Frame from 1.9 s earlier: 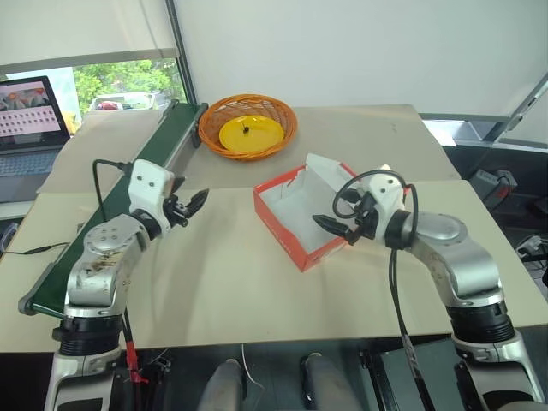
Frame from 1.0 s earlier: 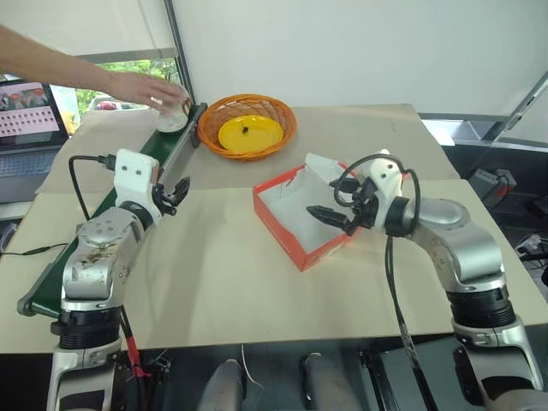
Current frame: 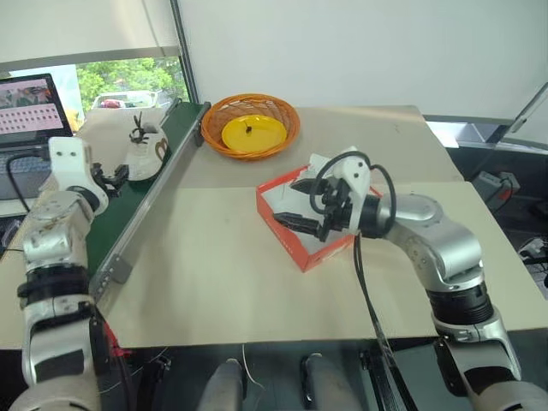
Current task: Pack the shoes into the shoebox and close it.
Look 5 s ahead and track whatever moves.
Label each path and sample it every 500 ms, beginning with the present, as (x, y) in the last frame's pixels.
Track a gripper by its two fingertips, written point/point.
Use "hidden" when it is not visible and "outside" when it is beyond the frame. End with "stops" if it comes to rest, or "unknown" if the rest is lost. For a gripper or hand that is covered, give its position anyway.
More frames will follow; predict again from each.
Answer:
white sneaker with brown logo: (146, 152) (122, 179) (120, 190) (167, 172) (225, 148) (277, 132) (294, 121) (296, 119) (296, 139) (298, 172) (300, 205)
left gripper: (100, 163)/(127, 165) (111, 166)/(126, 176) (113, 172)/(125, 183) (157, 155)/(170, 163) (212, 132)/(227, 136) (265, 115)/(280, 119) (283, 109)/(299, 114) (285, 109)/(301, 113) (272, 122)/(289, 127) (253, 144)/(271, 151) (233, 165)/(253, 176)
right gripper: (272, 216)/(290, 186) (285, 217)/(306, 188) (292, 215)/(314, 187) (294, 186)/(312, 169) (296, 150)/(307, 147) (294, 140)/(305, 138) (305, 136)/(314, 135) (308, 135)/(317, 134) (309, 150)/(316, 147) (311, 175)/(319, 168) (313, 200)/(321, 190)

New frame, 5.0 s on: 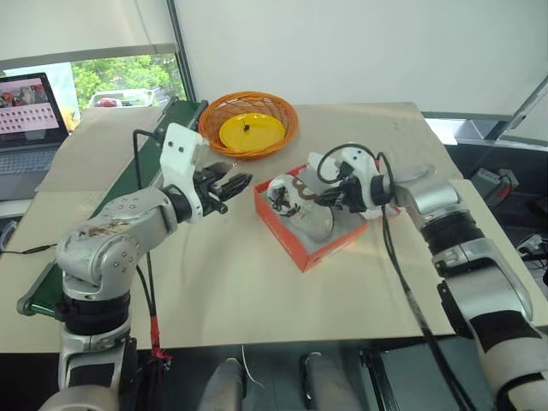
white sneaker with brown logo: (300, 205) (318, 209) (318, 206) (315, 208) hidden hidden hidden (315, 210) stops
white sneaker with brown logo: hidden hidden hidden hidden hidden (173, 104) (173, 104) (174, 104) (166, 119) (152, 141) (128, 167)
left gripper: (233, 165)/(253, 176) (236, 163)/(256, 173) (236, 163)/(258, 173) (236, 164)/(258, 175) (179, 171)/(207, 179) (121, 178)/(157, 183) (95, 178)/(134, 182) (91, 178)/(131, 181) (89, 183)/(129, 185) (77, 186)/(116, 188) (97, 198)/(129, 203)
right gripper: (313, 200)/(321, 190) (329, 200)/(335, 191) (327, 199)/(334, 189) (313, 177)/(330, 154) (286, 198)/(302, 173) (258, 219)/(273, 192) (241, 225)/(256, 198) (248, 217)/(266, 193) (262, 212)/(281, 190) (267, 211)/(286, 189) (275, 215)/(295, 195)

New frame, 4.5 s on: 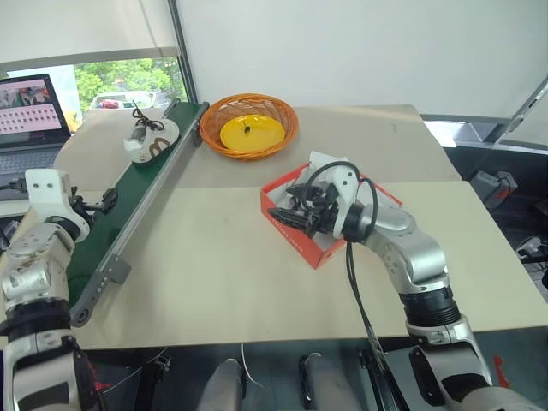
white sneaker with brown logo: (152, 141) (128, 167) (116, 183) (169, 158) (235, 132) (291, 111) (301, 141) (307, 131) (304, 137) (323, 182) (324, 205)
left gripper: (77, 186)/(116, 188) (97, 198)/(129, 203) (83, 203)/(116, 207) (138, 180)/(168, 184) (203, 157)/(230, 160) (255, 140)/(283, 145) (266, 164)/(295, 169) (271, 157)/(300, 161) (270, 165)/(310, 177) (210, 177)/(241, 192) (210, 182)/(242, 195)
right gripper: (267, 211)/(286, 189) (275, 215)/(295, 195) (277, 215)/(297, 195) (278, 188)/(300, 176) (286, 149)/(310, 151) (293, 134)/(309, 131) (320, 109)/(336, 110) (325, 110)/(340, 111) (320, 113)/(334, 114) (318, 158)/(332, 146) (311, 186)/(322, 175)

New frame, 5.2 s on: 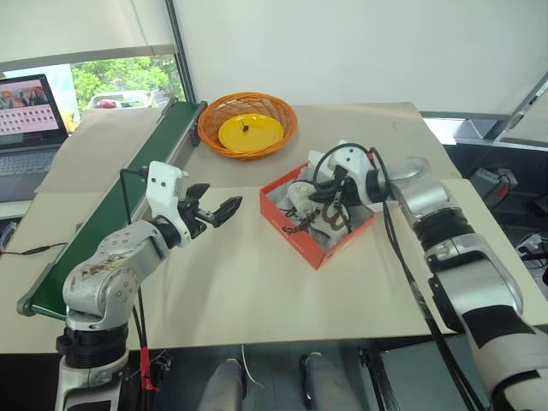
white sneaker with brown logo: (325, 215) (310, 220) (308, 221) (310, 221) (312, 220) (309, 221) (308, 221) (305, 219) (305, 219) hidden hidden
red shoebox: (323, 209) (319, 211) (319, 211) (321, 210) (324, 210) (321, 210) (323, 207) (328, 193) (320, 194) (306, 214) (302, 216)
left gripper: (210, 184)/(242, 197) (213, 184)/(246, 197) (223, 182)/(255, 197) (240, 183)/(268, 204) (259, 188)/(279, 217) (256, 185)/(276, 216) (243, 183)/(264, 216) (243, 183)/(263, 215) (250, 184)/(270, 216) (252, 183)/(273, 215) (252, 187)/(274, 218)
right gripper: (308, 198)/(319, 186) (294, 226)/(299, 213) (283, 209)/(293, 192) (312, 201)/(329, 185) (393, 226)/(410, 225) (385, 230)/(397, 232) (376, 213)/(384, 213) (380, 198)/(389, 194) (368, 191)/(378, 187) (325, 206)/(339, 202) (278, 204)/(287, 198)

